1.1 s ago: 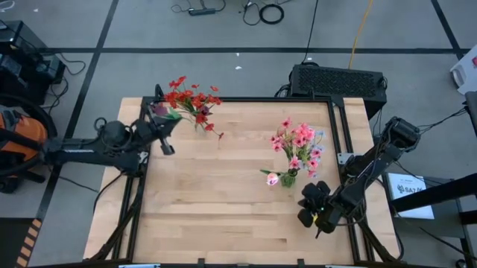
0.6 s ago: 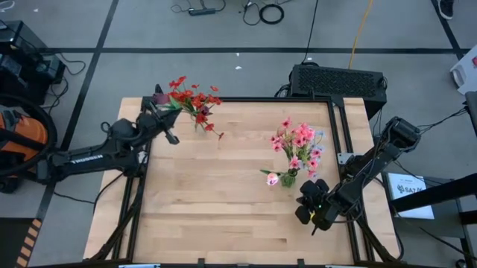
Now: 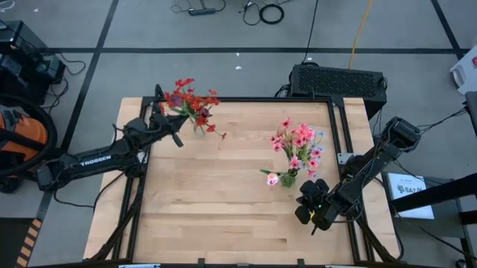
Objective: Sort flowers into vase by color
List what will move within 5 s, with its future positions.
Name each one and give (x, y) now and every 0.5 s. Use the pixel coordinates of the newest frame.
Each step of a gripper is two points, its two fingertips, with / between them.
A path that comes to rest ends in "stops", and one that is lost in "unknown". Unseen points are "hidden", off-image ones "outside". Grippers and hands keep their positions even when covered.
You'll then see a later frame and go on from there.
purple flower with green stem: (184, 107) (186, 111) (187, 115) (187, 117) (188, 119) (189, 122) (191, 123) stops
robot's left gripper: (189, 114)/(189, 114) (191, 116)/(192, 117) (190, 112)/(193, 118) (187, 111)/(190, 116) (185, 117)/(188, 124) (181, 128)/(183, 134) (186, 145)/(186, 153) (184, 154)/(182, 163) (186, 159)/(184, 167) stops
robot's right gripper: (296, 200)/(296, 200) (297, 200)/(297, 200) (297, 201)/(297, 201) (309, 208)/(309, 208) (312, 204)/(312, 204) (312, 204)/(312, 204) (311, 204)/(311, 204) (311, 204)/(311, 204) (310, 207)/(310, 207) (308, 203)/(308, 203) (304, 187)/(304, 187)

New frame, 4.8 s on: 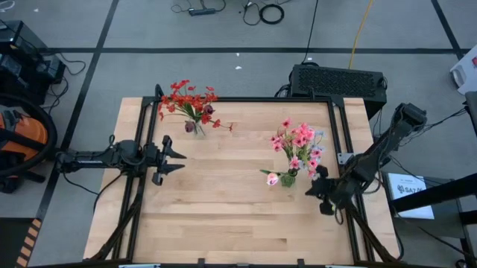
robot's right gripper: (305, 195)/(305, 195) (302, 180)/(302, 180) (300, 164)/(300, 164) (301, 157)/(301, 157) (299, 157)/(299, 157) (299, 161)/(299, 161) stops

